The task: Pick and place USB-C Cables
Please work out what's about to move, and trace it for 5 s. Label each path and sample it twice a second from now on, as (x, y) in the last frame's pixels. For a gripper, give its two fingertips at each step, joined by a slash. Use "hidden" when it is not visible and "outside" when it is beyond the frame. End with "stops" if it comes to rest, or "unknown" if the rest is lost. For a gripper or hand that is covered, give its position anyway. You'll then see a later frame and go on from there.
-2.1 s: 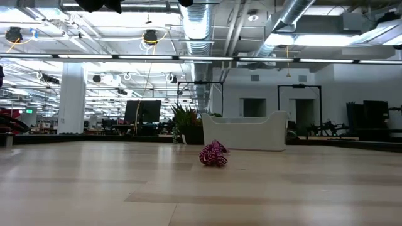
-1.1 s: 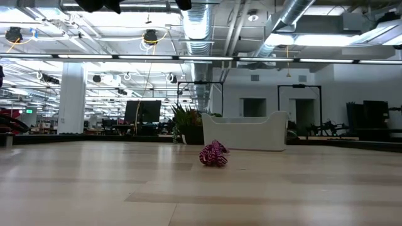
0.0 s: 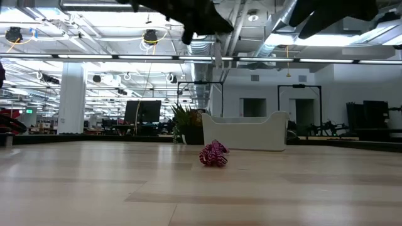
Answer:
white coiled USB-C cable: (222, 41) (226, 78) (229, 94) (229, 86) (230, 91) (231, 95) hidden hidden hidden hidden hidden
white plastic bin: (244, 132) (244, 132) (244, 132) (244, 132) (242, 132) (241, 132) (239, 132) (238, 132) stops
robot's left gripper: (230, 31)/(231, 30) (239, 94)/(239, 94) (244, 89)/(245, 89) (235, 80)/(236, 80) (241, 106)/(241, 106) (239, 104)/(239, 104) (249, 110)/(249, 110) (240, 138)/(240, 138) (240, 145)/(241, 145) (240, 144)/(244, 147) (239, 135)/(248, 139)
robot's right gripper: (290, 27)/(300, 39) (295, 25)/(304, 37) (295, 25)/(303, 37) (295, 25)/(304, 37) (297, 31)/(305, 41) (298, 31)/(306, 42) (301, 29)/(309, 40) stops

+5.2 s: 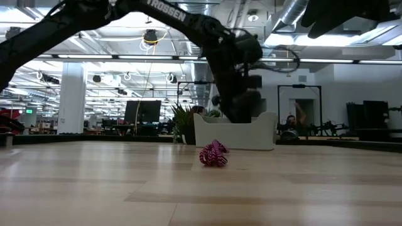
pink braided USB-C cable: (214, 154) (214, 154) (214, 154) (214, 154) (214, 154) (214, 154) (211, 153) (198, 124) (195, 39) hidden (309, 9)
robot's left gripper: (241, 129)/(249, 132) (247, 72)/(255, 69) outside outside outside outside outside outside outside outside outside
robot's right gripper: (303, 26)/(311, 39) (308, 7)/(314, 24) outside (204, 33)/(193, 43) (237, 136)/(208, 126) (232, 155)/(202, 142) (232, 161)/(215, 154) (217, 154)/(216, 154) (190, 43)/(190, 43) outside outside

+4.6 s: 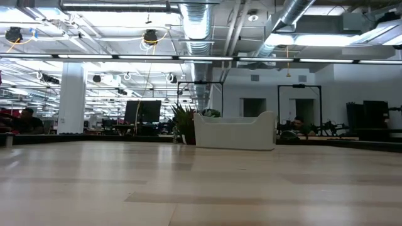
pink braided USB-C cable: hidden (309, 9) (281, 13) (257, 17) (234, 23) (219, 31) (218, 31) (218, 27) (217, 23) (217, 23) (220, 38)
robot's left gripper: outside outside outside (214, 4)/outside (221, 24)/(216, 8) (224, 25)/(217, 7) (222, 20)/(221, 18) (223, 23)/(223, 22) (223, 24)/(223, 24) (216, 10)/(216, 10) (224, 22)/(224, 22)
robot's right gripper: outside (309, 9)/(309, 9) (279, 7)/(279, 8) outside/(250, 0) (233, 22)/(233, 23) (218, 32)/(218, 34) (218, 32)/(218, 34) (219, 38)/(219, 43) (218, 33)/(221, 47) (246, 19)/(247, 33) (281, 13)/(281, 28)

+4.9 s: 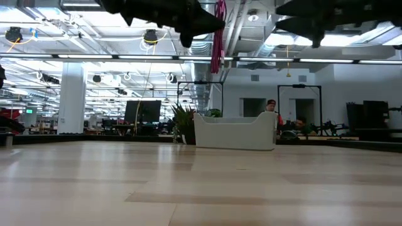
pink braided USB-C cable: (219, 35) (227, 49) (241, 78) hidden hidden hidden hidden hidden hidden hidden hidden
white plastic bin: (235, 132) (235, 132) (235, 132) (234, 132) (233, 132) (231, 132) (230, 132) (228, 132) (226, 132) stops
robot's left gripper: (223, 26)/(223, 26) (233, 35)/(233, 35) (249, 67)/(249, 67) (246, 101)/(246, 101) (240, 115)/(240, 115) (236, 131)/(236, 131) (236, 134)/(236, 134) (234, 135)/(234, 136) (235, 134)/(236, 137) (233, 130)/(236, 136) (238, 72)/(244, 72)
robot's right gripper: (274, 11)/(274, 25) (300, 11)/(297, 28) (305, 11)/(301, 29) (306, 19)/(302, 37) (306, 20)/(302, 38) (306, 19)/(302, 38) (306, 20)/(302, 38) (306, 20)/(302, 38) (306, 20)/(302, 38) (306, 20)/(302, 38) (305, 10)/(301, 30)

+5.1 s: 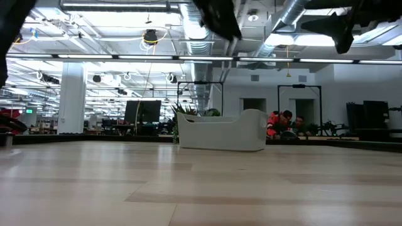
robot's left gripper: (235, 50)/(241, 48) (156, 8)/outside (131, 46)/(129, 34) (128, 65)/(124, 51) (126, 69)/(119, 57) (125, 71)/(120, 59) (111, 96)/(106, 88) (95, 114)/(88, 108) stops
robot's right gripper: (306, 6)/(302, 27) (301, 6)/(298, 25) outside/(307, 2) (299, 32)/(301, 44) (298, 52)/(300, 64) (300, 72)/(303, 82) (301, 77)/(304, 86) stops

